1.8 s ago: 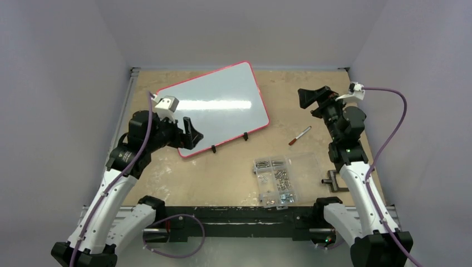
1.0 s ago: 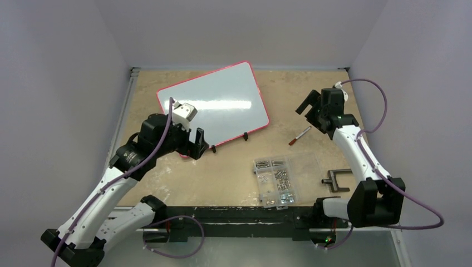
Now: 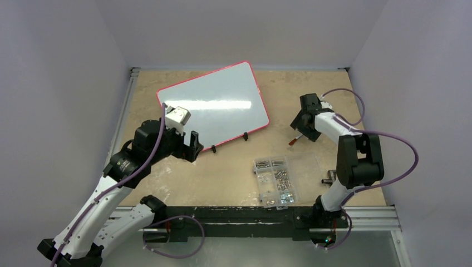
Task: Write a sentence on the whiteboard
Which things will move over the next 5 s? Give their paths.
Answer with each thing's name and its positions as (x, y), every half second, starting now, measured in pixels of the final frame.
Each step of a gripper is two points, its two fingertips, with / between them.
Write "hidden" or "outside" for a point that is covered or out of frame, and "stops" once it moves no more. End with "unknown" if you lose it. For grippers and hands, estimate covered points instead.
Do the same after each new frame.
white marker: (301, 135) (301, 135) (301, 135) (300, 135) (296, 123) (287, 112) (284, 105) (288, 97) (290, 95) stops
red marker cap: (292, 142) (292, 142) (292, 142) (293, 143) (290, 134) (281, 126) (277, 120) (280, 114) (284, 113) stops
robot's left gripper: (183, 136)/(203, 146) (183, 136)/(202, 146) (182, 136)/(201, 146) (181, 137)/(201, 146) (187, 137)/(206, 148) (212, 130)/(227, 139) (248, 124)/(259, 134) (269, 110)/(278, 117) (273, 107)/(283, 116) (280, 104)/(288, 110) (287, 110)/(288, 111)
robot's right gripper: (297, 129)/(310, 138) (298, 130)/(308, 136) (300, 131)/(306, 134) (302, 131)/(303, 132) (300, 120)/(301, 120) (287, 107)/(288, 108) (282, 102)/(282, 102) (292, 92)/(292, 93) stops

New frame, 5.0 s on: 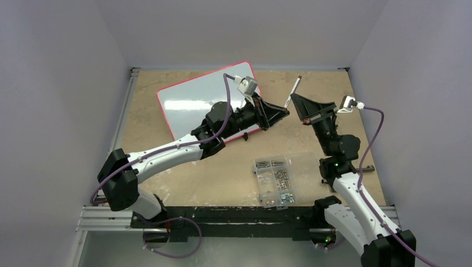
white marker: (292, 94) (282, 102) (274, 109) (274, 109) (275, 110) (276, 110) (275, 111) stops
red marker cap: (284, 111) (270, 114) (257, 119) stops
robot's left gripper: (287, 110)/(288, 111) (274, 114)/(275, 116) (259, 121)/(259, 123) (256, 117)/(260, 130) (260, 115)/(263, 122) (261, 119)/(261, 121) (260, 122)/(261, 123) (262, 120)/(262, 122) (262, 120)/(262, 122) (262, 122)/(263, 124) (260, 122)/(261, 129)
robot's right gripper: (293, 94)/(292, 94) (275, 98)/(277, 97) (264, 111)/(264, 110) (264, 110)/(264, 109) (266, 107)/(266, 106) (266, 110)/(266, 107) (263, 114)/(263, 111) (262, 113)/(262, 112) (261, 113)/(261, 112) (259, 116)/(259, 115) (258, 116)/(258, 115)

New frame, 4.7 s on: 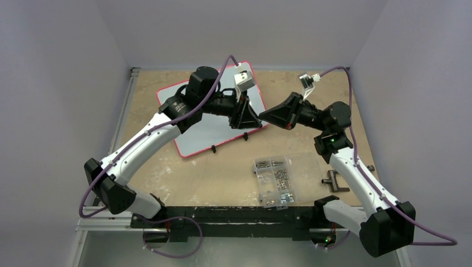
red marker cap: (257, 122) (255, 123) (253, 125) (251, 124) (251, 123) (250, 124) (249, 124) (247, 123) (239, 125) (230, 144) (230, 156)
robot's left gripper: (262, 121)/(263, 125) (258, 123)/(259, 129) (256, 123)/(258, 128) (255, 125)/(255, 127) (254, 125)/(255, 127) (254, 125)/(255, 127) (252, 126)/(253, 128) (251, 125)/(251, 127) (242, 124)/(243, 126) (232, 145)/(233, 146) (232, 157)/(234, 158)
robot's right gripper: (259, 115)/(259, 115) (257, 117)/(257, 116) (257, 117)/(257, 116) (257, 116)/(257, 116) (257, 117)/(257, 116) (256, 118)/(256, 117) (254, 119)/(254, 118) (253, 117)/(253, 116) (267, 108)/(267, 108) (271, 110)/(271, 110) (271, 109)/(272, 109)

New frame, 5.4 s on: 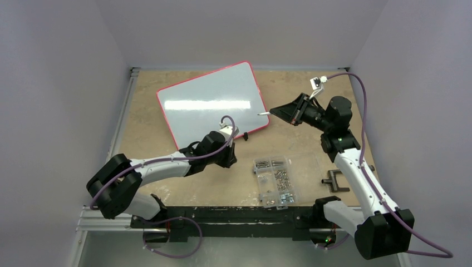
red marker cap: (233, 162) (242, 173) (243, 178) stops
robot's left gripper: (234, 159)/(236, 159) (230, 159)/(239, 163) (208, 124)/(225, 131) (176, 95)/(197, 98) (171, 76)/(188, 77) (176, 78)/(187, 77) (180, 85)/(188, 84) (185, 92)/(193, 90) (185, 90)/(190, 88) (188, 92)/(190, 91) (191, 91)/(192, 91)

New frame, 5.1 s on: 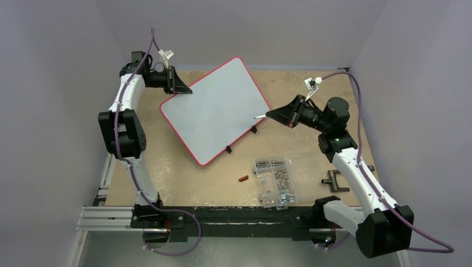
white marker: (271, 114) (240, 124) (210, 119) (195, 111) (192, 106) (192, 104) (194, 107) (200, 115) (209, 112) (215, 109) (212, 115)
robot's left gripper: (192, 91)/(192, 91) (194, 92)/(195, 92) (197, 91)/(197, 92) (199, 91)/(199, 92) stops
robot's right gripper: (267, 113)/(267, 113) (235, 124)/(236, 123) (204, 117)/(205, 116) (189, 111)/(190, 110) (188, 104)/(189, 102) (188, 100)/(189, 99) (190, 102)/(191, 101) (197, 116)/(198, 115) (199, 107)/(200, 106) (221, 104)/(222, 102) (208, 116)/(209, 114)

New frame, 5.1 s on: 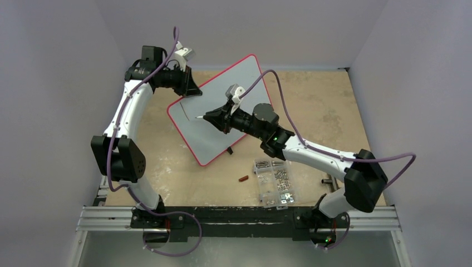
white marker: (211, 117) (203, 111) (201, 108) (200, 107) (198, 110) (196, 114) (200, 115) (206, 115) (213, 115) (211, 110) (208, 107)
robot's right gripper: (205, 115)/(206, 113) (196, 108)/(197, 106) (195, 104)/(196, 103) (196, 104)/(197, 103) (194, 107)/(195, 106) (192, 111)/(193, 110) (195, 111)/(196, 110) (201, 113)/(202, 112) (207, 112)/(208, 110) (208, 105)/(209, 103) (204, 103)/(205, 102)

